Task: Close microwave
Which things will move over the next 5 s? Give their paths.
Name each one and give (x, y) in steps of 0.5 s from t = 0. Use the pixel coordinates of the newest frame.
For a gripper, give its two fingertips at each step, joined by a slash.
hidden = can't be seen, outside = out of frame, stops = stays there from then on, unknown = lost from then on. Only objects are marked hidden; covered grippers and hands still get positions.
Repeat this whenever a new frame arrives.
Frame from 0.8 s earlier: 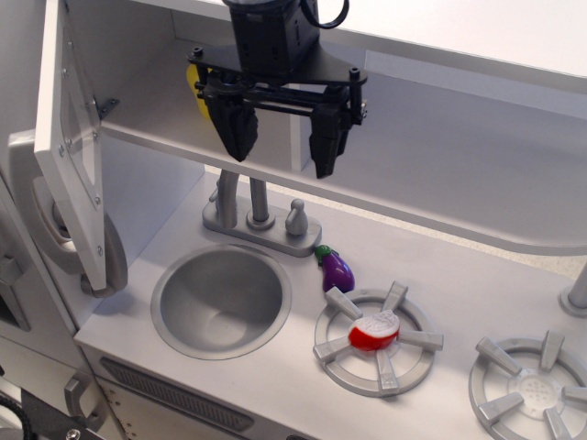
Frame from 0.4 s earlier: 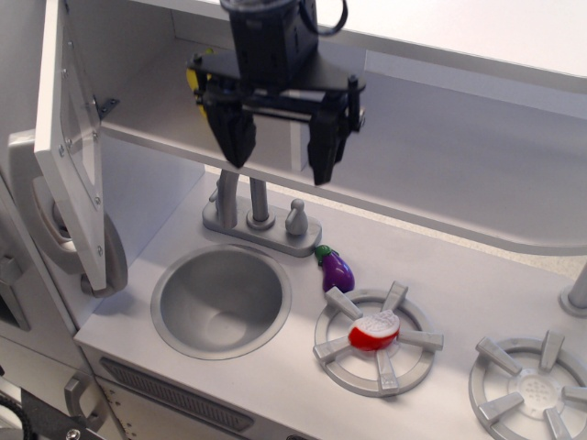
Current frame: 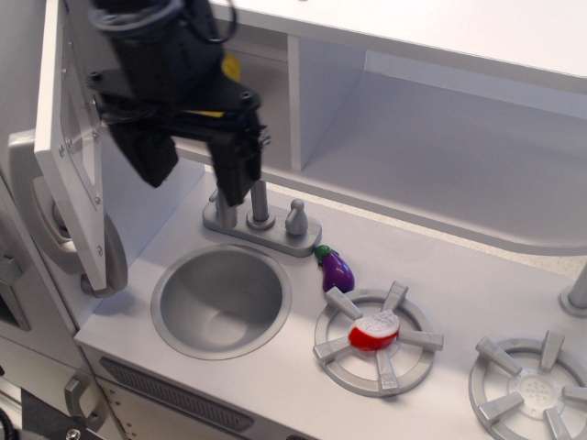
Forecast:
white microwave door: (72, 128) (72, 128) (72, 128) (97, 125) (123, 115) (144, 104) (165, 93) (175, 88) stops
black robot gripper: (156, 186)/(235, 204) (47, 223)/(118, 249) (16, 223)/(84, 248) (28, 208)/(97, 234) (87, 193)/(156, 217) (154, 179)/(224, 200) (220, 165)/(291, 183) (235, 136)/(303, 154) (234, 127)/(299, 148) (190, 149)/(259, 170) (131, 174)/(205, 195)

